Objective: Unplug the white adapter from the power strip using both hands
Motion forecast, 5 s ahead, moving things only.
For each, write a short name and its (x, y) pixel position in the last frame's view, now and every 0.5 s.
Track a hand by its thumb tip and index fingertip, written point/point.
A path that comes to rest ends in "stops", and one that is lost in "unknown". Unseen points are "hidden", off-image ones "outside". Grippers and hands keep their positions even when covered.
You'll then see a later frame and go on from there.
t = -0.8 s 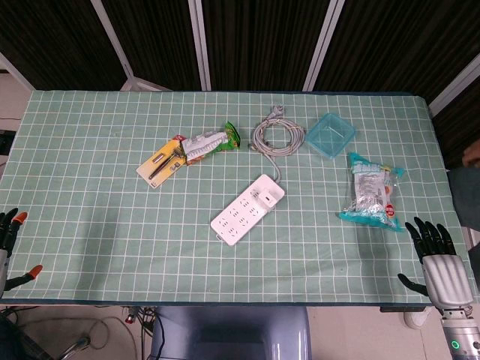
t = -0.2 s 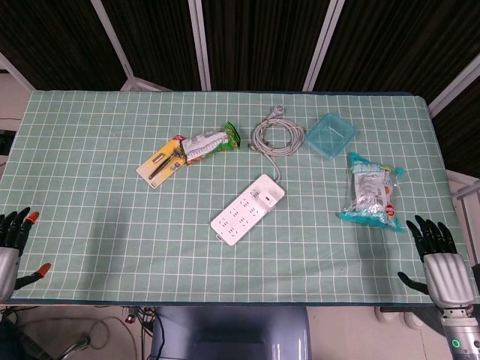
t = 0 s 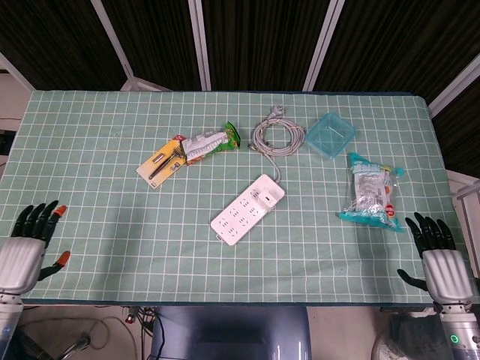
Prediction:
left robot hand: (68, 253)/(65, 207) (157, 239)/(175, 209) (195, 247)/(216, 220) (219, 251)/(241, 226) (225, 252)/(247, 228) stops
right robot hand: (398, 271)/(407, 218) (385, 255)/(391, 201) (362, 236)/(359, 182) (333, 219)/(319, 167) (308, 208)/(288, 164) (294, 211)/(275, 176) (285, 212)/(266, 182) (277, 210)/(259, 186) (275, 208)/(259, 186) stops

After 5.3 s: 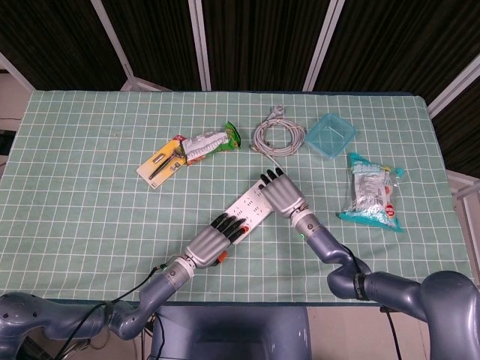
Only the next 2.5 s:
white adapter: (269, 198) (265, 198) (265, 192) (297, 193) (322, 198) (331, 191)
left robot hand: (226, 252)/(247, 228) (226, 253)/(247, 229) (220, 241)/(239, 215) (179, 216)/(193, 183) (117, 225)/(119, 183) (86, 245)/(77, 196)
right robot hand: (273, 205)/(259, 187) (270, 205)/(255, 186) (271, 200)/(257, 177) (303, 200)/(294, 176) (333, 210)/(326, 178) (347, 226)/(339, 185)

